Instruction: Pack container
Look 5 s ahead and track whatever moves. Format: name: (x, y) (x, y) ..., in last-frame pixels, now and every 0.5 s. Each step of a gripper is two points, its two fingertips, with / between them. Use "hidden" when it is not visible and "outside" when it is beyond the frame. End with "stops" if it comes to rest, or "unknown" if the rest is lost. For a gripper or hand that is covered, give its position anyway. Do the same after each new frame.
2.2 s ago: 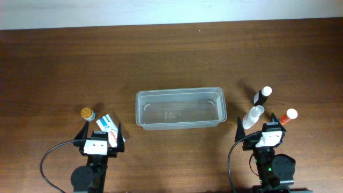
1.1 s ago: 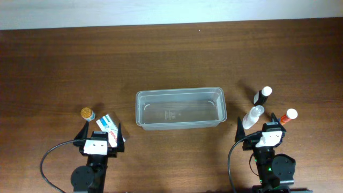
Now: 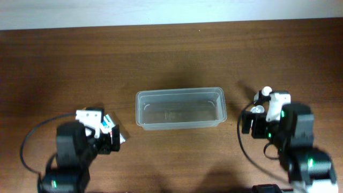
white plastic bottle with clear cap: (253, 117) (253, 117) (253, 117) (253, 117) (249, 112) (236, 94) (228, 96) (221, 99) (216, 101) stops
robot's left gripper: (88, 125)/(118, 127) (97, 124)/(124, 125) stops
robot's right gripper: (243, 113)/(272, 112) (243, 107)/(270, 112) (243, 113)/(263, 118) (249, 113)/(259, 115) (253, 114)/(257, 115) (234, 94)/(239, 94) (211, 97)/(215, 97) (211, 97)/(216, 97) (211, 99)/(222, 98) (251, 76)/(274, 80) (259, 86)/(279, 92)

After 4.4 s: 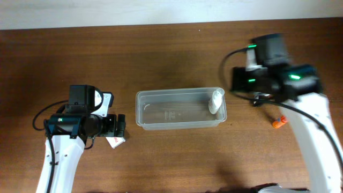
dark bottle with white cap: (262, 96) (262, 96) (262, 96) (262, 96) (262, 96) (261, 98) (258, 99) hidden hidden (214, 115) (214, 115)
robot's right gripper: (233, 80)/(255, 81) (261, 85)/(281, 91) (259, 88)/(273, 92) (261, 88)/(272, 91) (261, 90)/(269, 92) (263, 94)/(266, 95) (250, 97)/(253, 97) (218, 107)/(221, 107) (211, 114)/(219, 113) (231, 88)/(254, 90) (285, 102)/(307, 116)

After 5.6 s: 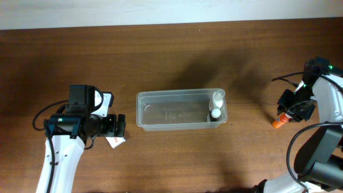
orange tube with white cap: (285, 118) (258, 109) (231, 100) (210, 99) (205, 102) (203, 103) (201, 103) stops
robot's left gripper: (98, 124)/(125, 125) (98, 124)/(125, 125) (98, 124)/(125, 125) (98, 124)/(125, 125) (98, 123)/(125, 124) (98, 123)/(125, 124) (98, 123)/(125, 124) (98, 123)/(125, 124) (72, 115)/(99, 106) (69, 115)/(92, 102) (80, 117)/(94, 109)
robot's right gripper: (278, 114)/(286, 119) (279, 112)/(283, 114) (244, 103)/(249, 103) (210, 98)/(214, 97) (204, 99)/(211, 97) (203, 100)/(211, 98) (198, 101)/(207, 99) (202, 72)/(223, 67) (269, 78)/(299, 86) (256, 104)/(281, 113) (255, 104)/(280, 113)

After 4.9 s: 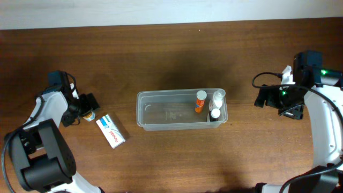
small jar with gold lid: (88, 114) (90, 111) (92, 109) hidden hidden hidden hidden (189, 105) stops
white Panadol box: (110, 131) (110, 131) (110, 131) (110, 131) (110, 131) (110, 131) (110, 131) (110, 128) (108, 113) hidden (166, 113)
robot's left gripper: (76, 119)/(97, 107) (83, 116)/(91, 112) (95, 96)/(105, 93) (169, 99)/(180, 101) (182, 110)/(194, 111) (146, 96)/(166, 95) (95, 125)/(118, 110) (105, 139)/(121, 126) (108, 107)/(117, 102) (158, 99)/(167, 107) (137, 79)/(161, 94)
robot's right gripper: (255, 104)/(280, 113) (255, 104)/(280, 113) (255, 104)/(280, 113) (255, 104)/(280, 113) (255, 104)/(280, 113) (255, 104)/(280, 113) (255, 104)/(279, 113) (255, 104)/(279, 113) (255, 104)/(279, 113) (255, 103)/(279, 112) (249, 102)/(274, 109)

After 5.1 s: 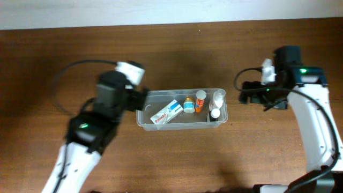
robot's left gripper: (111, 76)/(140, 85) (76, 96)/(106, 92) (63, 131)/(98, 126) (71, 153)/(103, 148) (71, 156)/(104, 151) (72, 155)/(104, 151) (72, 156)/(104, 151) (72, 156)/(104, 151) (77, 139)/(107, 135) (86, 125)/(114, 122) (87, 124)/(115, 122)
robot's right gripper: (239, 98)/(265, 102) (230, 91)/(257, 92) (251, 122)/(283, 122) (253, 143)/(284, 144) (257, 141)/(289, 142) (243, 117)/(270, 119) stops

